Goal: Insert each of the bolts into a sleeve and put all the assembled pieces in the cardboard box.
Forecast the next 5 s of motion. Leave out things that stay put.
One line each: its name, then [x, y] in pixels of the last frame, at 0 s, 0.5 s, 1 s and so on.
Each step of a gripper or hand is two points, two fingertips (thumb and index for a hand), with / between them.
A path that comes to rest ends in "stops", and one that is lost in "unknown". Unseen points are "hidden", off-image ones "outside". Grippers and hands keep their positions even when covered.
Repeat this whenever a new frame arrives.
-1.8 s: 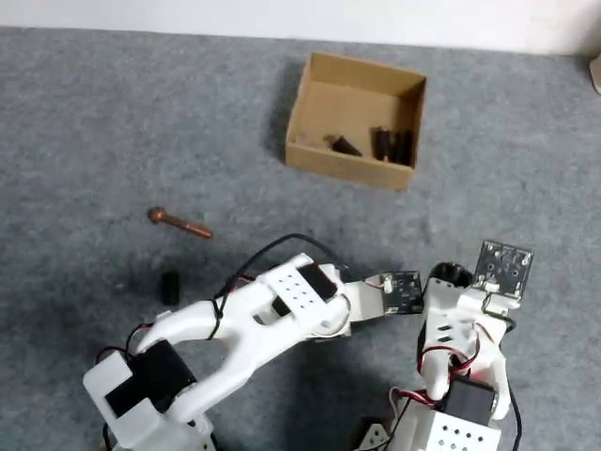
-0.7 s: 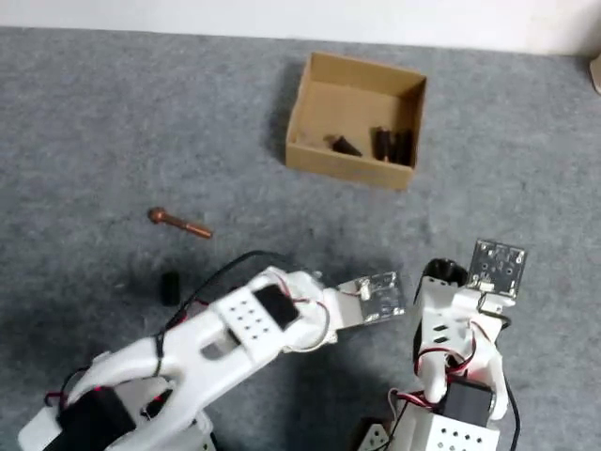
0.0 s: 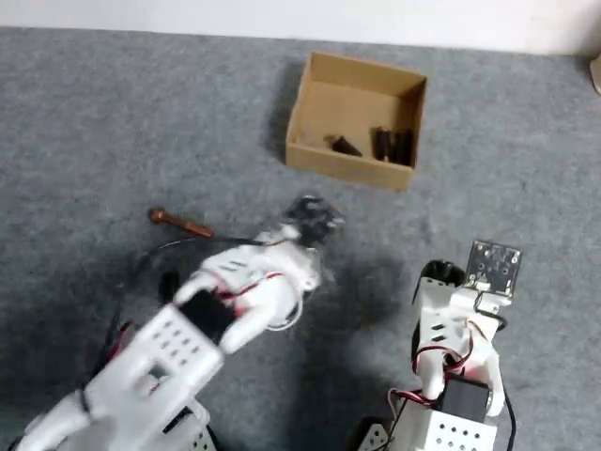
copper bolt: hidden [281, 191] [273, 193] [287, 205] [296, 213] [295, 216] [289, 219] [299, 230] [306, 240] [312, 260] hidden
black sleeve: [439, 272] [374, 269] [320, 256] [321, 255] [322, 257] [319, 261] [312, 265] [317, 266] [319, 266] [317, 268] [327, 265]
left gripper: [302, 250]/[309, 254] [277, 190]/[287, 195] [272, 195]/[284, 197] [286, 210]/[297, 211] [294, 220]/[306, 221] [291, 222]/[303, 222] [285, 219]/[296, 219] [294, 233]/[304, 234] [304, 245]/[315, 245] [288, 248]/[335, 257] [279, 238]/[333, 245]
right gripper: [427, 267]/[451, 266] [362, 264]/[384, 260] [307, 255]/[330, 246] [309, 253]/[331, 244] [310, 254]/[331, 245] [306, 259]/[328, 249] [299, 264]/[320, 252] [305, 265]/[326, 253] [306, 265]/[327, 253] [305, 266]/[327, 253] [314, 262]/[336, 251]

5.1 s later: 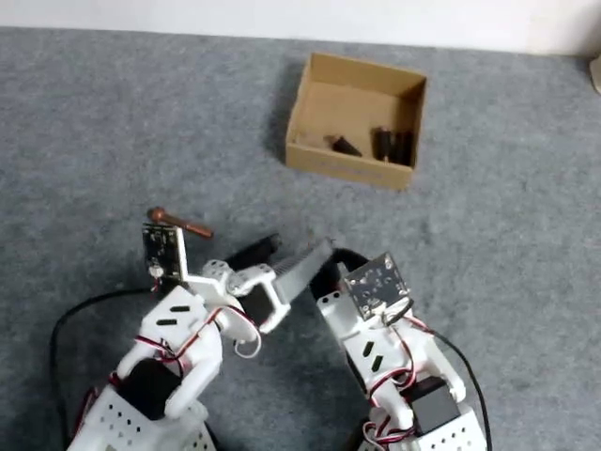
copper bolt: hidden hidden [351, 212] [377, 118] hidden hidden [373, 133] stops
black sleeve: [330, 264] [337, 258] [341, 255] hidden hidden hidden [370, 123] stops
assembled bolt and sleeve: [345, 147] [345, 147] [345, 147] [345, 147] [345, 147] [345, 147] [362, 148] stops
left gripper: [278, 235]/[332, 241] [240, 218]/[263, 223] [219, 209]/[224, 213] [224, 212]/[228, 216] [228, 218]/[233, 222] [228, 218]/[233, 222] [224, 216]/[228, 220] [177, 203]/[182, 205] [113, 189]/[118, 189] [23, 272]/[29, 271] [22, 302]/[27, 301]
right gripper: [316, 261]/[338, 250] [324, 254]/[347, 244] [340, 213]/[363, 205] [368, 120]/[390, 116] [376, 128]/[396, 123] [372, 130]/[400, 125] [383, 122]/[413, 117] [404, 94]/[418, 90] [406, 73]/[418, 69] [286, 258]/[294, 254] [245, 266]/[260, 261]
hand on the right: outside outside outside [521, 445]/[488, 448] [500, 391]/[439, 398] [498, 428]/[434, 400] outside outside outside outside outside

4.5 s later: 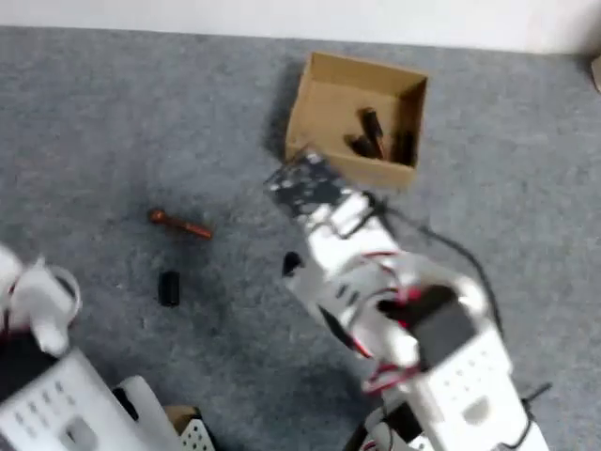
left gripper: [23, 272]/[29, 271] [22, 302]/[27, 301] [20, 332]/[25, 331] [19, 362]/[23, 362] stops
right gripper: [286, 258]/[294, 254] [245, 266]/[260, 261] [203, 274]/[226, 269] [161, 282]/[193, 276] [165, 280]/[191, 274] [177, 259]/[188, 257] [272, 169]/[282, 169] [214, 221]/[234, 218] [156, 272]/[186, 267] [156, 290]/[186, 290] [169, 288]/[182, 288]

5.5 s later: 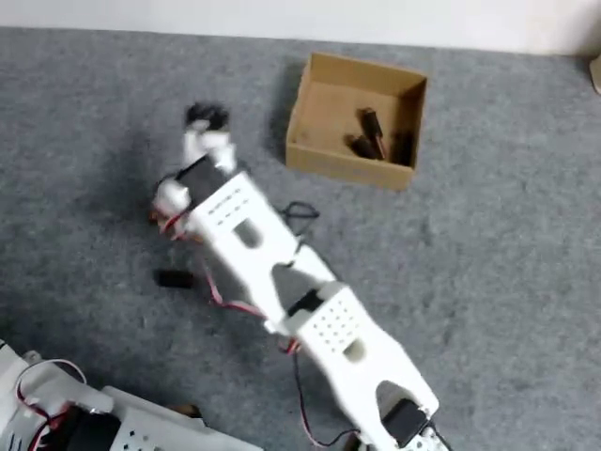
left gripper: [19, 362]/[23, 362] [19, 362]/[23, 362] [19, 362]/[23, 362] [19, 362]/[23, 362] [19, 362]/[23, 362] [19, 362]/[23, 362] [19, 362]/[23, 362] [19, 362]/[23, 362] [29, 348]/[34, 347] [80, 277]/[87, 276] [138, 229]/[150, 224]
right gripper: [208, 223]/[218, 223] [186, 250]/[204, 248] [164, 278]/[191, 274] [161, 288]/[183, 270] [165, 292]/[179, 266] [169, 291]/[179, 266] [171, 288]/[178, 270] [172, 287]/[179, 269] [195, 263]/[204, 246] [299, 168]/[314, 155] [337, 158]/[355, 146]

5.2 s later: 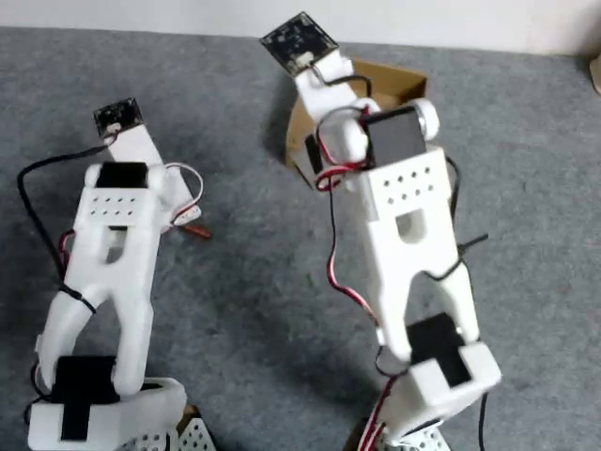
copper bolt: [179, 223] [179, 223] [179, 224] [179, 225] [176, 229] [141, 176] [118, 179] [181, 213] [257, 231] [321, 270] [355, 284]
black sleeve: hidden hidden hidden hidden hidden [408, 236] [407, 288] [384, 312] [362, 307] stops
left gripper: [161, 212]/[177, 205] [158, 231]/[184, 210] [161, 236]/[183, 213] [164, 241]/[181, 215] [168, 238]/[179, 223] [136, 181]/[147, 176] [119, 179]/[135, 175] [180, 210]/[201, 207] [254, 226]/[276, 228] [316, 262]/[338, 269] [347, 272]/[371, 285]
right gripper: [346, 163]/[364, 150] [362, 189]/[382, 177] [362, 192]/[382, 179] [362, 194]/[382, 182] [367, 199]/[388, 187] [381, 218]/[408, 204] [386, 283]/[419, 268] [365, 310]/[396, 294] [343, 307]/[371, 289] [339, 310]/[368, 291] [342, 313]/[372, 294]

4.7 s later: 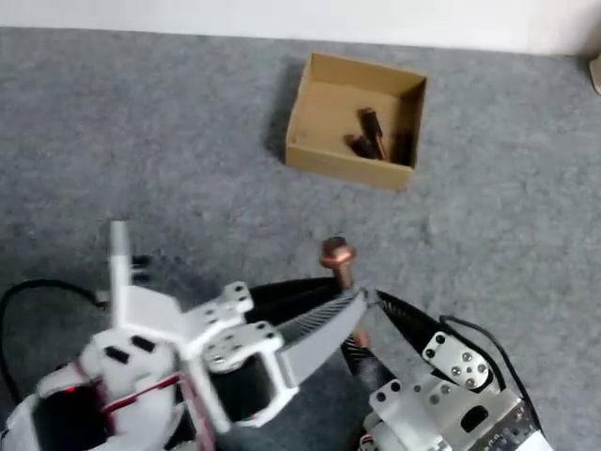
copper bolt: [348, 290] [359, 280] [348, 274] [355, 278] [346, 275] [345, 288] [347, 306] [349, 290] [352, 251] [359, 189] [370, 92]
black sleeve: [360, 310] [362, 312] [361, 312] [361, 312] [357, 314] [355, 315] [353, 316] [353, 294] [356, 257] [361, 195] [371, 96]
left gripper: [343, 281]/[364, 291] [349, 267]/[375, 281] [342, 261]/[365, 272] [347, 266]/[371, 278] [337, 265]/[359, 277] [323, 276]/[352, 299] [308, 289]/[347, 329] [275, 277]/[309, 311] [229, 249]/[248, 263] [196, 228]/[204, 230] [180, 216]/[185, 219]
right gripper: [340, 311]/[370, 292] [343, 314]/[373, 295] [341, 314]/[372, 295] [342, 314]/[373, 295] [338, 318]/[368, 297] [336, 321]/[365, 298] [334, 323]/[363, 298] [336, 300]/[363, 277] [340, 259]/[366, 243] [348, 195]/[371, 184] [360, 98]/[381, 88]

